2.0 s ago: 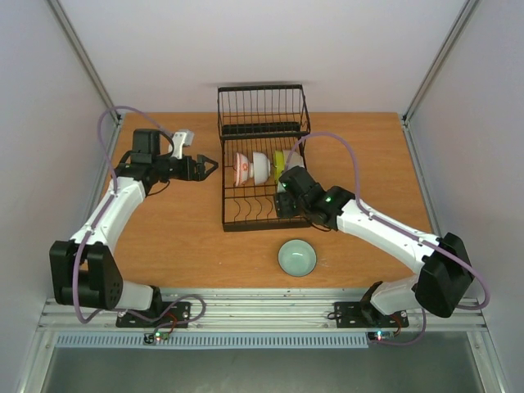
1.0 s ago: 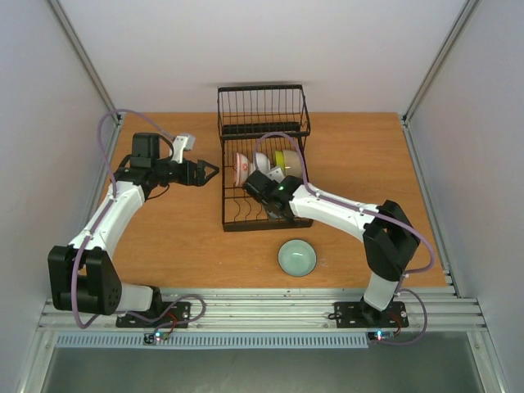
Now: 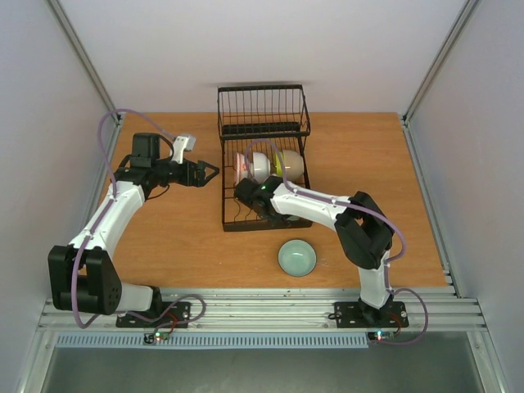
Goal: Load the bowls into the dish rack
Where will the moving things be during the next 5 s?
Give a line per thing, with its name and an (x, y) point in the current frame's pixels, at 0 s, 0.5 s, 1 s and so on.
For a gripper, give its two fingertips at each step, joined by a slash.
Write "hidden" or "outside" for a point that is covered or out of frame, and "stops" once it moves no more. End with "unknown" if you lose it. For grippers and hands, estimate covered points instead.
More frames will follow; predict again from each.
pale green bowl: (297, 258) (297, 258) (297, 258) (297, 258) (297, 258) (297, 258) (297, 258) (294, 254) (284, 232) (250, 201) (232, 182)
robot's left gripper: (201, 164)/(220, 170) (201, 164)/(220, 170) (201, 164)/(220, 170) (201, 165)/(220, 171) (207, 168)/(226, 176) (207, 168)/(226, 176) (207, 168)/(226, 176) (207, 169)/(226, 178) (208, 170)/(227, 179) (210, 170)/(228, 180) (213, 171)/(227, 180)
robot's right gripper: (284, 218)/(293, 198) (282, 218)/(292, 196) (272, 217)/(284, 194) (289, 210)/(305, 191) (316, 252)/(324, 244) (313, 263)/(320, 257) (310, 263)/(315, 259) (312, 257)/(312, 256) (304, 227)/(304, 227) (262, 190)/(262, 190) (245, 174)/(246, 174)

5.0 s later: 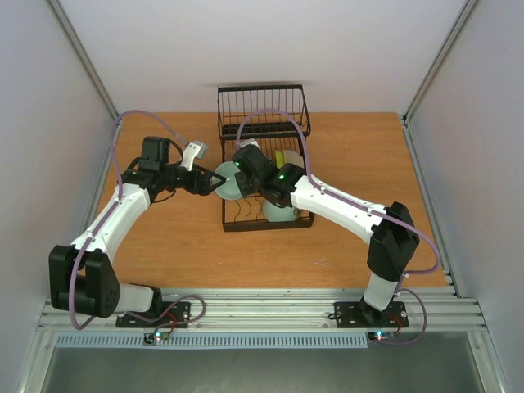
pale green bowl: (232, 181) (229, 178) (228, 179) (230, 184) (232, 189) (232, 187) (232, 187) (232, 187) (229, 186) (230, 187) (245, 195)
robot's left gripper: (213, 172)/(227, 180) (216, 175)/(217, 175) (215, 175)/(216, 175) (220, 179)/(220, 179) (220, 182)/(220, 182) (219, 180)/(219, 180) (220, 180)/(220, 180) (220, 180)/(220, 180) (220, 180)/(220, 180) (215, 177)/(219, 179) (208, 173)/(223, 180)
robot's right gripper: (245, 173)/(245, 173) (243, 170)/(244, 170) (242, 173)/(242, 172) (233, 177)/(244, 162) (252, 178)/(268, 161) (246, 191)/(257, 172) (244, 193)/(252, 174) (238, 201)/(244, 182) (235, 199)/(239, 184) (225, 199)/(233, 181) (238, 205)/(249, 186)

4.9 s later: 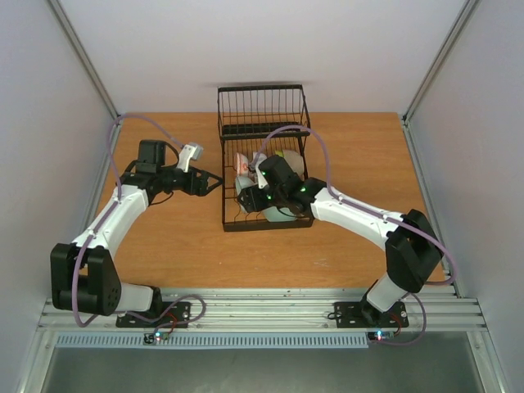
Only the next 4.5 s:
pale green bowl: (246, 193) (244, 203) hidden hidden (245, 209) (245, 209) (245, 209) (245, 209) hidden (245, 209)
robot's left gripper: (209, 173)/(223, 180) (207, 172)/(223, 180) (199, 167)/(218, 176) (171, 159)/(195, 160) stops
robot's right gripper: (239, 206)/(250, 187) (240, 208)/(249, 187) (238, 213)/(244, 191) (241, 213)/(245, 191) (245, 217)/(248, 196) (242, 218)/(245, 197) (240, 221)/(244, 192) (233, 226)/(239, 196) (233, 226)/(240, 195) (279, 192)/(299, 167)

